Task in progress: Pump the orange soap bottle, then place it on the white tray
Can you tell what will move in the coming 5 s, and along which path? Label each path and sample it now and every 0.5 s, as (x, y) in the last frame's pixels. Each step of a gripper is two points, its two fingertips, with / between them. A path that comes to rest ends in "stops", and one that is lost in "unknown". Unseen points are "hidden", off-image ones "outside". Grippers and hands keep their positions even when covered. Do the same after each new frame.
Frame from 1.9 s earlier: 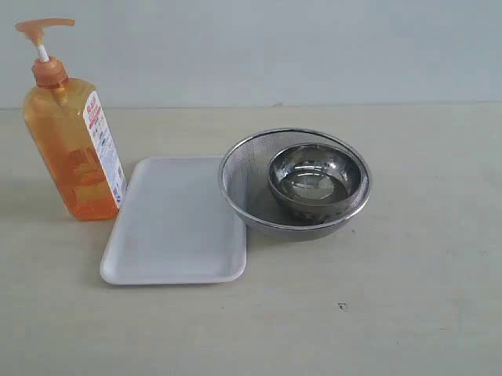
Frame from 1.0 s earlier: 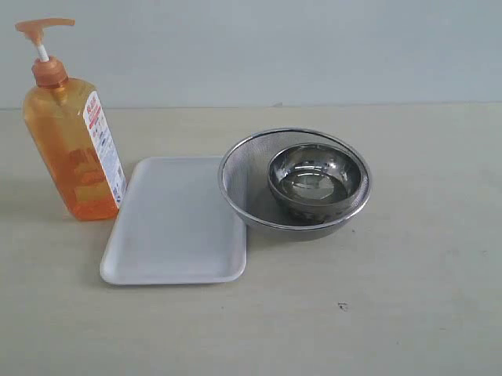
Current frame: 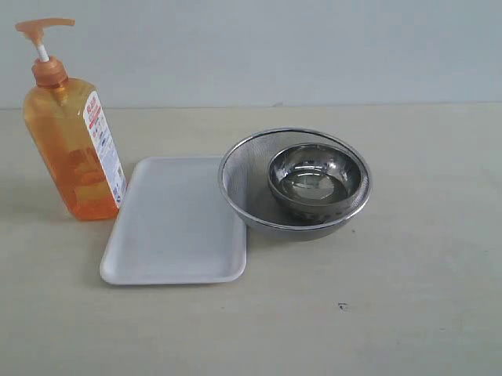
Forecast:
robot's left gripper: outside outside outside outside outside outside outside (7, 135)/(11, 136) (9, 142)/(54, 141) outside/(71, 128) (2, 133)/(79, 137)

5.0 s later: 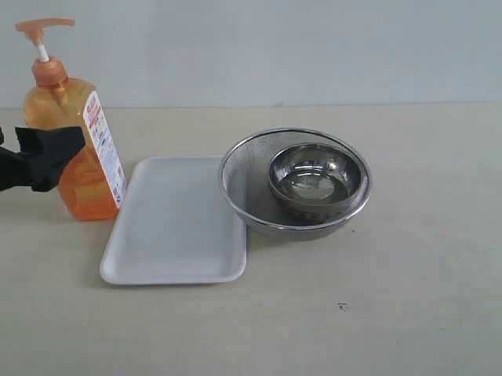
robot's left gripper: (2, 133)/(79, 137) (20, 152)/(94, 156) (32, 137)/(103, 141) (34, 133)/(106, 139) (23, 100)/(97, 105) (26, 116)/(99, 120) (38, 113)/(108, 117) (39, 102)/(109, 105) (39, 102)/(109, 105) (39, 102)/(109, 105) (46, 102)/(102, 105)

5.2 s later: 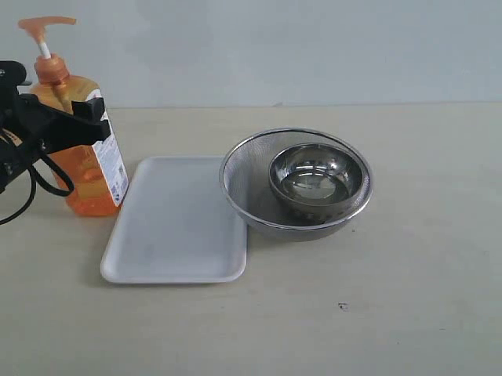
orange soap pump bottle: (75, 134) (75, 134) (75, 134) (64, 112) (52, 90) (53, 89) (62, 101) (72, 113) (101, 125) (145, 138) (181, 154)
robot's left gripper: (51, 103)/(99, 105) (51, 103)/(99, 105) (50, 102)/(99, 104) (49, 97)/(98, 99) (27, 55)/(80, 58) (16, 42)/(71, 46) outside/(53, 47) (26, 61)/(84, 70) (87, 68)/(143, 86) (135, 79)/(189, 104) (173, 91)/(227, 123)

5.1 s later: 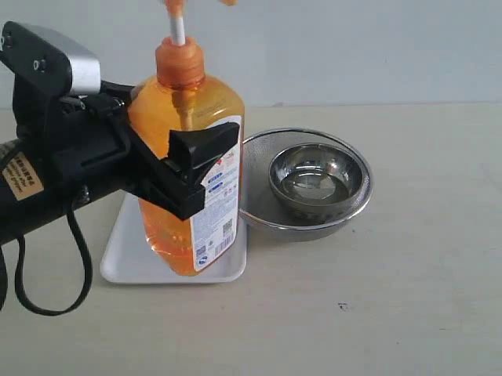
orange soap pump bottle: (187, 157) (221, 157) (259, 175) (284, 196) (301, 211) (313, 216) (317, 219) (321, 225) (321, 233) stops
robot's left gripper: (181, 95)/(235, 128) (225, 84)/(278, 130) (264, 119)/(308, 175) (312, 131)/(340, 188) (332, 151)/(342, 203) (341, 162)/(347, 211) (348, 166)/(353, 217) (347, 167)/(353, 217) (346, 172)/(353, 220) (351, 161)/(359, 211) (350, 167)/(357, 219)

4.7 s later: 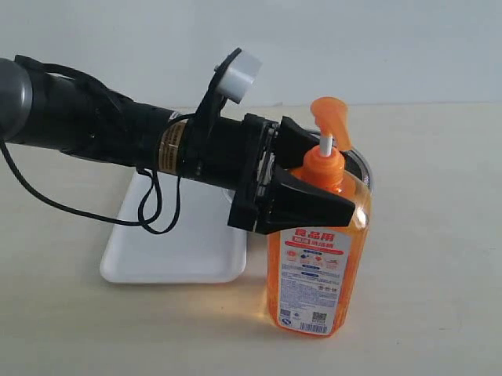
robot's left gripper: (351, 163)/(359, 213) (341, 160)/(345, 212) (299, 130)/(298, 183) (237, 87)/(239, 131) (174, 66)/(180, 99) (112, 2)/(122, 38) (62, 37)/(87, 70) (55, 37)/(84, 71) stops
robot's right gripper: outside outside outside outside outside outside outside outside (432, 176)/(432, 176) (393, 240)/(393, 240) (392, 240)/(392, 240)

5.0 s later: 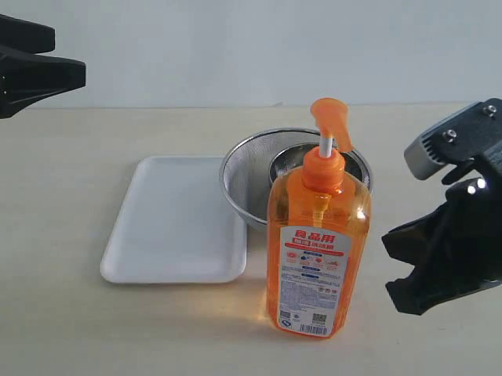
robot's right gripper: (392, 240)/(392, 240) (353, 267)/(424, 217) (359, 259)/(413, 204) (348, 286)/(405, 234) (342, 289)/(409, 234) (344, 326)/(393, 245) (364, 286)/(409, 207) (358, 287)/(388, 215) (349, 268)/(365, 198) (346, 258)/(349, 192) (319, 286)/(320, 213)

